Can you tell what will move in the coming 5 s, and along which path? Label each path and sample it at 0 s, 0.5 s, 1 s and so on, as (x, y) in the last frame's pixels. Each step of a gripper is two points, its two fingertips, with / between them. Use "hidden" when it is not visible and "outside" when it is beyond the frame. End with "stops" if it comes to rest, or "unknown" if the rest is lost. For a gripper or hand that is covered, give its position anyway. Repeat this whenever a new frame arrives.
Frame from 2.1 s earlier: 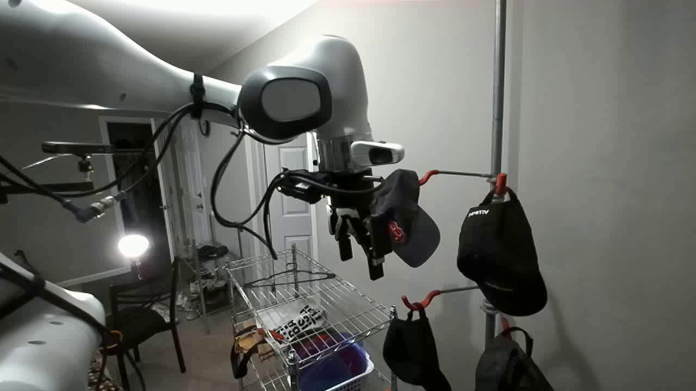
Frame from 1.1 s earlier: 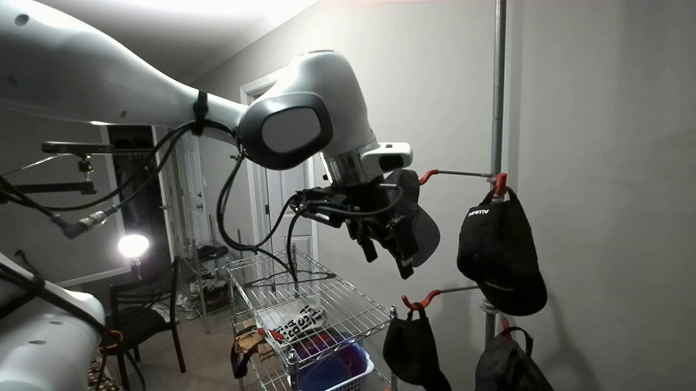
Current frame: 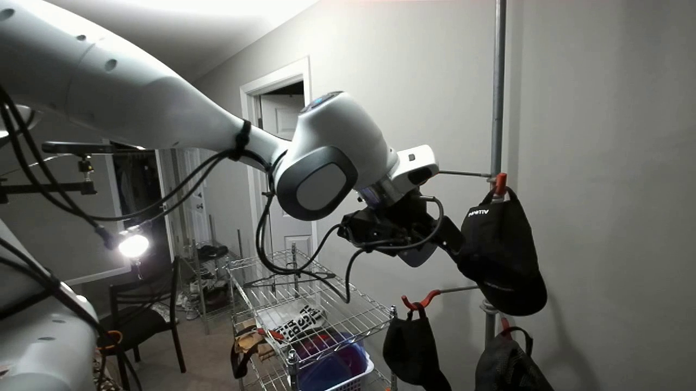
gripper: (458, 260)/(423, 249) (487, 234)/(449, 227) (498, 228)/(459, 221) (494, 237)/(468, 233) (489, 241)/(482, 240) (495, 228)/(493, 227) (497, 189)/(494, 189) (477, 164)/(470, 164) (473, 189)/(443, 187) (474, 215)/(432, 211) (486, 219)/(446, 217)

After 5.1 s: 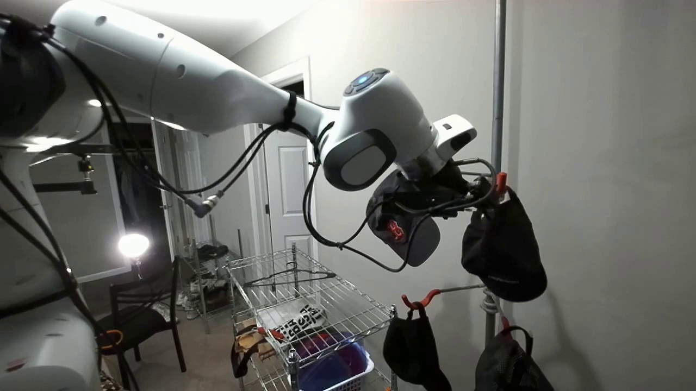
black cap with white lettering: (503, 248) (495, 261) (505, 251) (503, 256) (496, 257) (486, 227) (479, 191) (451, 203) (358, 246) (315, 273) (296, 282)
gripper: (489, 219)/(449, 217) (506, 219)/(466, 220) (507, 223)/(482, 223) (498, 221)/(494, 220) (488, 212)/(486, 212) (480, 180)/(478, 180) (468, 133)/(466, 133) (440, 145)/(438, 145) (358, 194)/(356, 194) (313, 222)/(312, 222) (299, 240)/(297, 241)

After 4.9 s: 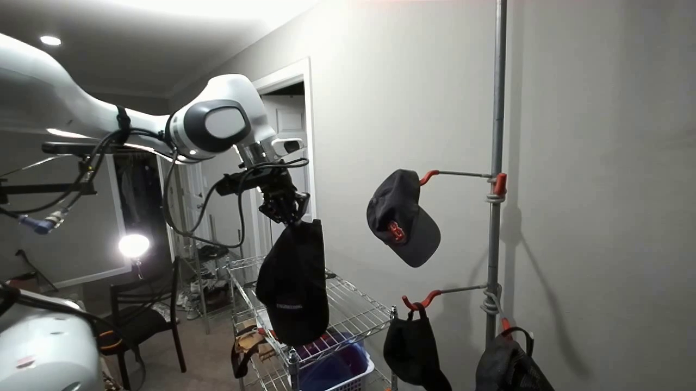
black cap with white lettering: (294, 283) (303, 277) (308, 270) (312, 278) (315, 293) (315, 295) (318, 299) (324, 304) (329, 315) stops
gripper: (300, 235)/(299, 236) (306, 242)/(304, 242) (310, 233)/(309, 233) (320, 243)/(319, 243) (319, 256)/(319, 256) (322, 259)/(321, 259) (328, 264)/(327, 264) (328, 263)/(322, 264) (333, 261)/(315, 262) (321, 256)/(298, 260) (325, 256)/(301, 260)

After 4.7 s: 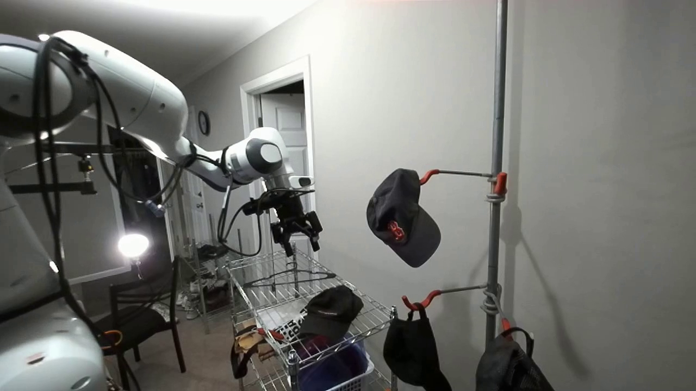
gripper: (316, 251)/(293, 256) (343, 264)/(317, 266) (400, 287)/(367, 283) (430, 298)/(393, 291) (442, 301)/(406, 292) (442, 302)/(406, 293) (449, 334)/(412, 323) outside/(436, 375) outside/(458, 383) outside/(475, 371) outside/(492, 377)

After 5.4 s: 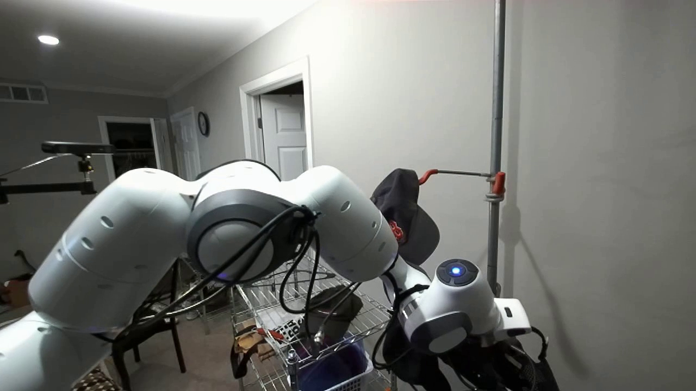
black mesh cap: (523, 388) (521, 385) (513, 379) (503, 372) (484, 360) (451, 338) (418, 313) (380, 294) (347, 280) (327, 272) (330, 275)
gripper: (506, 375)/(495, 368) (503, 361)/(501, 360) (496, 348)/(494, 347) (479, 346)/(478, 345) (463, 320)/(462, 319) (434, 298)/(433, 298) (399, 273)/(398, 273) (366, 258)/(365, 258) (337, 245)/(335, 246) (317, 238)/(316, 239) (323, 246)/(322, 246)

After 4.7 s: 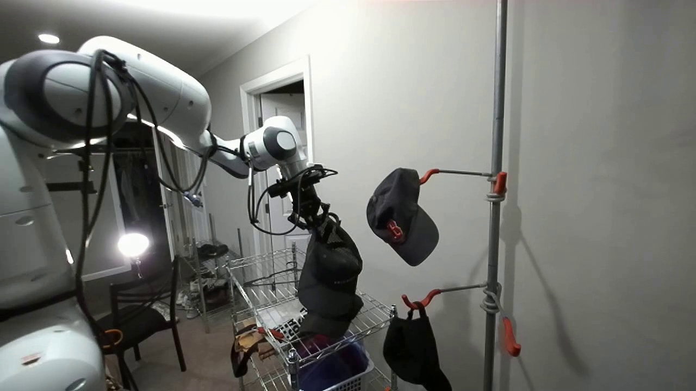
black mesh cap: (329, 272) (330, 277) (318, 290) (320, 294) (322, 298) (321, 311) stops
gripper: (320, 241)/(319, 241) (322, 248)/(321, 248) (311, 258)/(310, 259) (309, 270)/(308, 271) (311, 273)/(310, 274) (318, 264)/(308, 269) (333, 250)/(313, 258) (348, 216)/(329, 227) (360, 209)/(344, 218) (371, 212)/(363, 218) (373, 207)/(372, 213)

